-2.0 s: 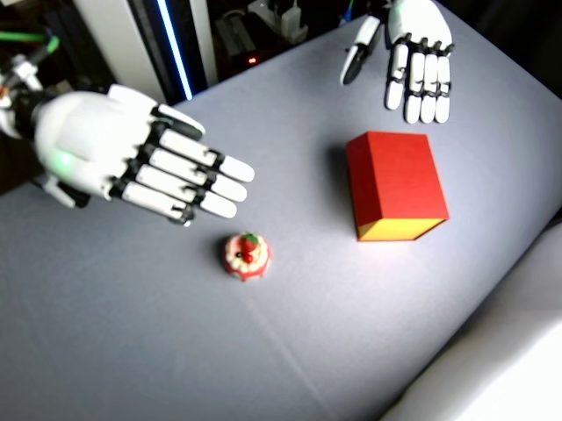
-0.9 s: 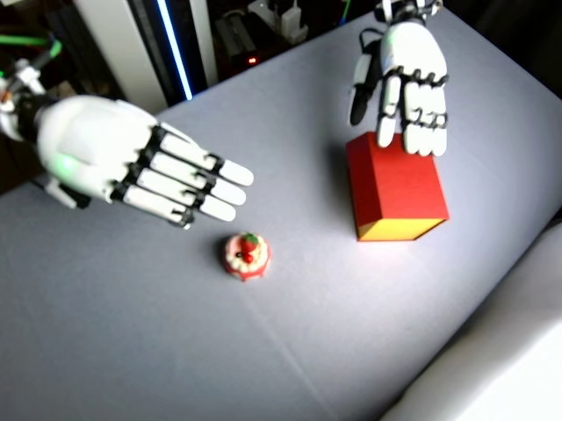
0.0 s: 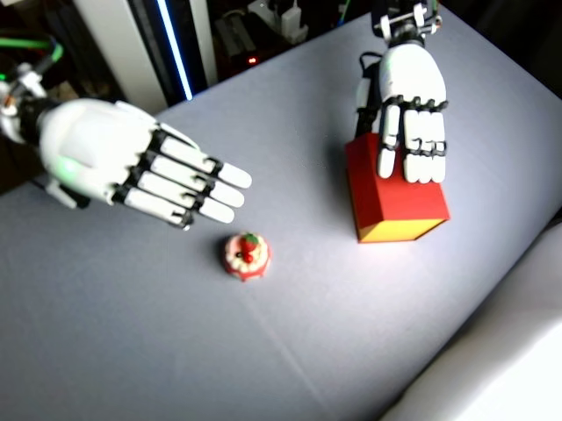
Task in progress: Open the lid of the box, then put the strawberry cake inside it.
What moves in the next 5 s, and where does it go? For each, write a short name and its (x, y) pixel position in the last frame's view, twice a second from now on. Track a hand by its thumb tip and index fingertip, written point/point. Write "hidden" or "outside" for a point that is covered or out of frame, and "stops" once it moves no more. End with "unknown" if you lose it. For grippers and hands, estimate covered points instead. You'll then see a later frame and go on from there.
red and yellow lidded box: (396, 188) (396, 189) (396, 190) (396, 190) (396, 190) (396, 190) (396, 190) (399, 194) (407, 192) (418, 192) (433, 195)
right robot hand: (358, 146)/(385, 175) (357, 146)/(393, 169) (365, 139)/(412, 160) (369, 136)/(418, 153) (366, 139)/(412, 159) (361, 143)/(404, 169) (357, 148)/(395, 178) (363, 146)/(414, 173) (394, 128)/(469, 145) (433, 115)/(523, 117) (471, 121)/(551, 106)

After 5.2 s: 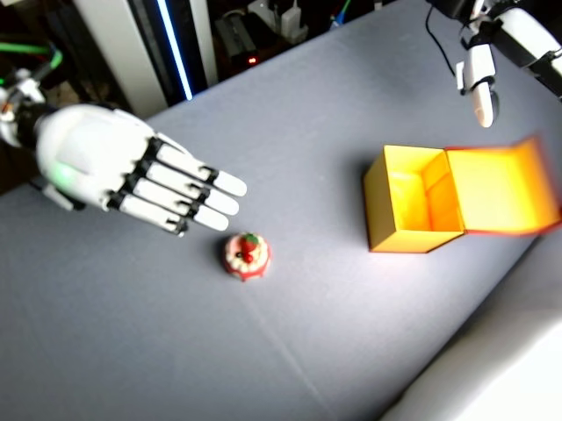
red and yellow lidded box: (439, 196) (413, 200) stops
strawberry cake: (247, 256) (247, 256) (247, 256) (247, 256) hidden hidden (328, 200) (370, 193) (402, 186) (420, 190) (409, 193)
left robot hand: (192, 160)/(244, 189) (198, 168)/(251, 195) (226, 209)/(279, 229) (239, 234)/(280, 250) (252, 229)/(278, 235) (290, 199)/(321, 199) (331, 181)/(369, 175) (371, 173)/(410, 165) (401, 166)/(440, 158) (416, 169)/(456, 164) (421, 169)/(493, 156)
right robot hand: (486, 124)/(560, 101) (424, 104)/(505, 105) (394, 81)/(439, 88) (386, 70)/(421, 80) (384, 68)/(421, 78) (383, 66)/(420, 75) (384, 65)/(421, 75) (385, 66)/(422, 74) (387, 68)/(425, 76) (387, 72)/(425, 81) (386, 73)/(426, 82)

